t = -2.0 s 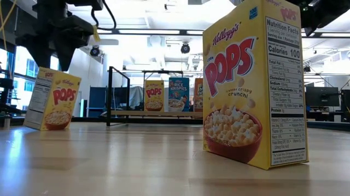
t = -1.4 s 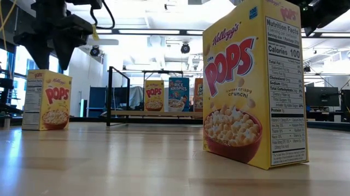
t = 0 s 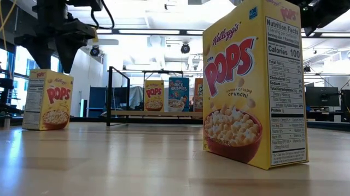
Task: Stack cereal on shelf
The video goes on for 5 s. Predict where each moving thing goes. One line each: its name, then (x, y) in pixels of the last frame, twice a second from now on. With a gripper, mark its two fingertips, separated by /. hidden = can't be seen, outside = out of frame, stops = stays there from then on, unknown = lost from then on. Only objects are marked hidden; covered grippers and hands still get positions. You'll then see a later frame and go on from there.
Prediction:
yellow Corn Pops cereal box: (48, 100) (51, 97) (54, 93) (57, 90) (113, 44) (143, 51) (152, 79) (152, 89) stops
robot's left gripper: (49, 76)/(67, 73) (47, 79)/(64, 78) (50, 79)/(64, 79) (60, 71)/(69, 69) (114, 23)/(117, 14) (144, 39)/(142, 35) (154, 67)/(152, 67) (156, 73)/(153, 74) stops

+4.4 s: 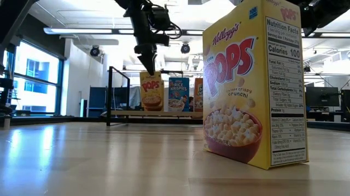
robot's left gripper: (154, 74)/(152, 75) (155, 74)/(154, 75) (154, 74)/(153, 75) (154, 74)/(154, 75) (155, 74)/(154, 74) (154, 74)/(153, 75) (152, 73)/(150, 75) (168, 76)/(168, 76) (164, 93)/(164, 93) (157, 97)/(157, 97) (155, 96)/(155, 96)

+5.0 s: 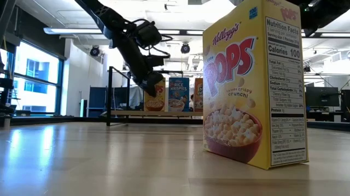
robot's left gripper: (155, 96)/(155, 96) (158, 58)/(158, 58) (137, 32)/(137, 32) (135, 39)/(135, 39) (133, 48)/(133, 48) (132, 48)/(132, 48) (132, 48)/(132, 48) (132, 48)/(132, 48) (132, 47)/(132, 47) (132, 48)/(132, 48) (133, 42)/(133, 42)
robot's right gripper: (213, 53)/(213, 53) (213, 52)/(213, 52) (215, 46)/(216, 50) (265, 34)/(284, 51) outside outside outside outside outside outside outside

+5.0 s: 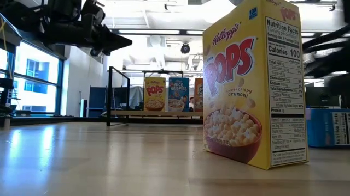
blue Rice Krispies cereal box: (330, 128) (320, 129) (320, 129) (318, 129) (317, 128) hidden (214, 123) stops
robot's left gripper: (133, 42)/(133, 42) (134, 31)/(134, 31) (154, 47)/(154, 47) (166, 69)/(166, 69) (168, 83)/(168, 83) (169, 82)/(169, 82) (179, 74)/(179, 74) (169, 81)/(169, 81) (164, 104)/(164, 104) (187, 109)/(187, 109) (198, 120)/(198, 120)
robot's right gripper: outside (262, 124)/(263, 124) (334, 119)/(334, 119) (297, 137)/(297, 137) (332, 141)/(332, 141) (261, 145)/(261, 145) (238, 135)/(238, 135) (238, 119)/(238, 119) (249, 128)/(249, 128) (233, 136)/(233, 136) (224, 132)/(224, 132)

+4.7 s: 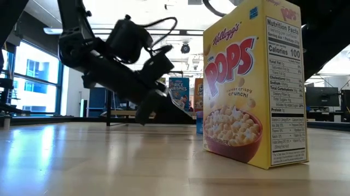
blue Rice Krispies cereal box: (214, 123) (214, 123) (214, 123) (213, 121) (210, 120) (209, 122) (209, 122) (210, 121) (210, 111) (208, 94) (207, 109)
robot's left gripper: (192, 120)/(192, 120) (196, 119)/(196, 119) (200, 113)/(200, 113) (200, 114)/(200, 114) (202, 88)/(202, 88) (194, 110)/(194, 110) (193, 122)/(193, 122) (192, 126)/(192, 126) (195, 119)/(195, 119) (192, 91)/(192, 91) (189, 83)/(189, 83)
robot's right gripper: (228, 135)/(228, 135) (225, 130)/(225, 130) (223, 134)/(223, 134) (220, 127)/(220, 127) (216, 102)/(216, 102) (211, 124)/(211, 124) (214, 125)/(214, 125) (226, 131)/(226, 131) (215, 112)/(215, 112) (217, 88)/(217, 88) (228, 103)/(228, 103)

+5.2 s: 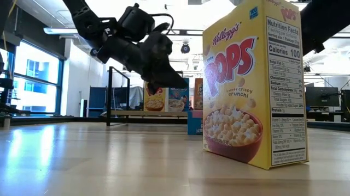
blue Rice Krispies cereal box: (206, 122) (206, 122) (204, 117) (204, 119) (206, 122) (208, 122) (209, 122) (210, 120) (210, 108) (209, 96) (208, 101)
robot's left gripper: (187, 86)/(187, 86) (174, 115)/(174, 115) (184, 122)/(184, 122) (191, 78)/(191, 78) (183, 110)/(183, 110) (189, 122)/(189, 122) (186, 123)/(186, 123) (192, 121)/(192, 121) (195, 103)/(195, 103) (198, 75)/(198, 75) (193, 81)/(193, 81)
robot's right gripper: (225, 103)/(225, 103) (225, 131)/(226, 131) (219, 133)/(219, 133) (213, 88)/(213, 88) (217, 108)/(218, 108) (237, 127)/(237, 127) (247, 116)/(247, 116) (223, 132)/(223, 132) (221, 100)/(221, 100) (223, 90)/(223, 90) (222, 93)/(223, 93)

